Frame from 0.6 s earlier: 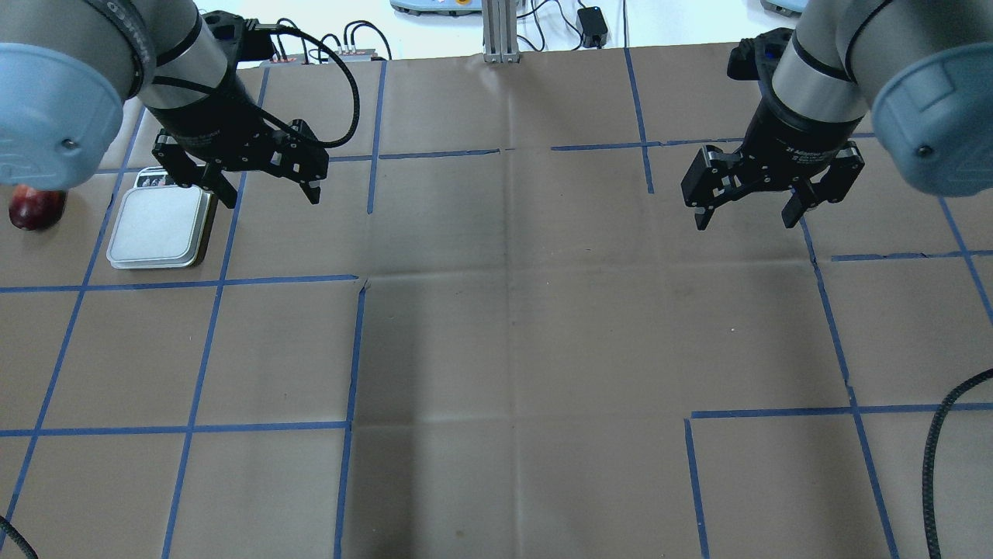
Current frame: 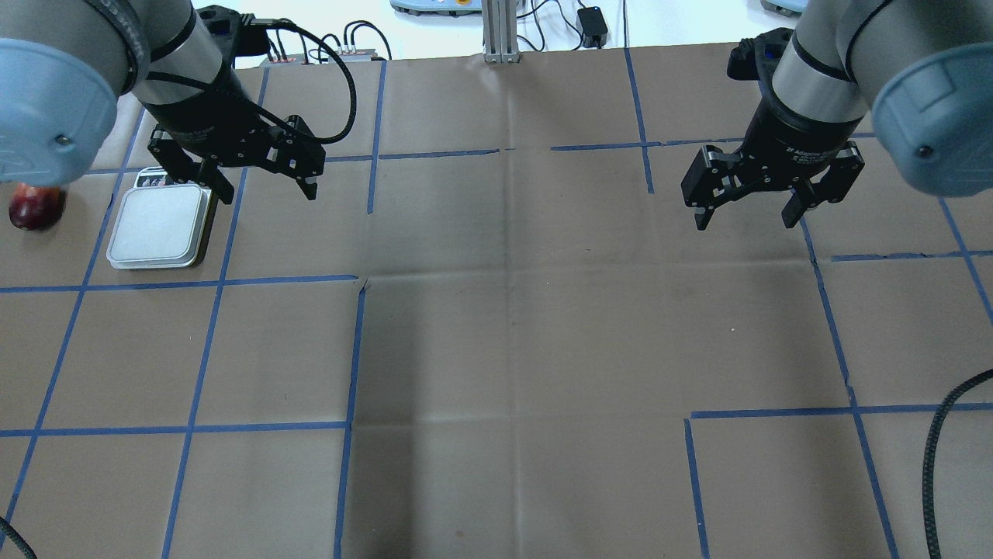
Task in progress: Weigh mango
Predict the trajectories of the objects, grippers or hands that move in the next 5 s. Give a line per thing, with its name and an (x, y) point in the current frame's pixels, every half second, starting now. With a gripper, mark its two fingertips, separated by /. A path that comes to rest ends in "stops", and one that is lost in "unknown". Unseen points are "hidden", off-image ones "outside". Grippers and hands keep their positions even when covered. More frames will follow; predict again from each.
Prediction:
red and yellow mango: (36, 199) (36, 199) (36, 199) (36, 199) (36, 199) (36, 199) (36, 199) (34, 199) (20, 189) (28, 184) (105, 192)
robot's left gripper: (236, 199)/(311, 195) (187, 182)/(261, 176) (35, 164)/(102, 163) outside outside outside/(37, 193) (18, 203)/(56, 203) (27, 201)/(55, 201) (2, 185)/(31, 185) (14, 191)/(46, 187) (102, 196)/(135, 192)

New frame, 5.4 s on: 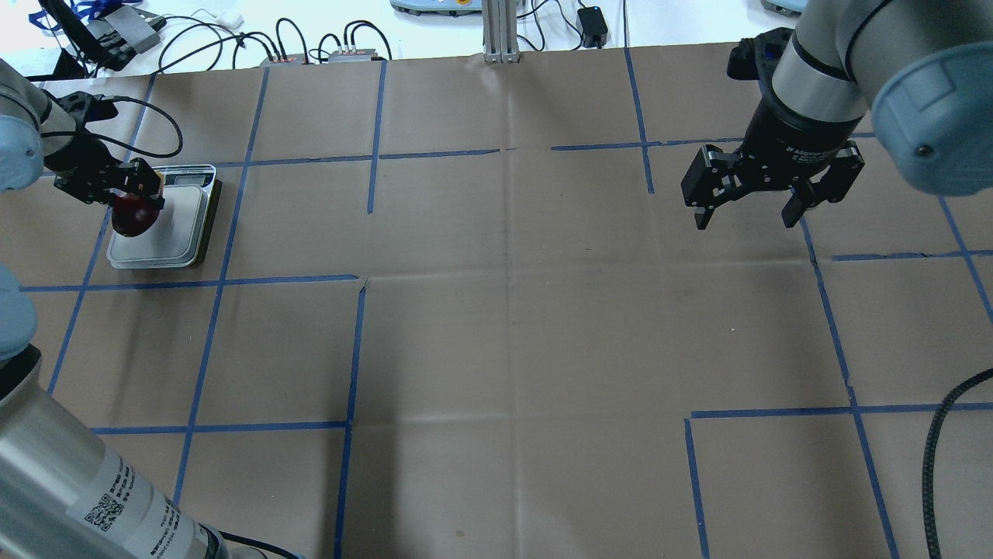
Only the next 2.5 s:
robot's left gripper: (129, 209)/(161, 204) (106, 194)/(156, 187) (96, 153)/(155, 143) (187, 151)/(256, 136) (241, 198)/(315, 186) (241, 216)/(315, 206)

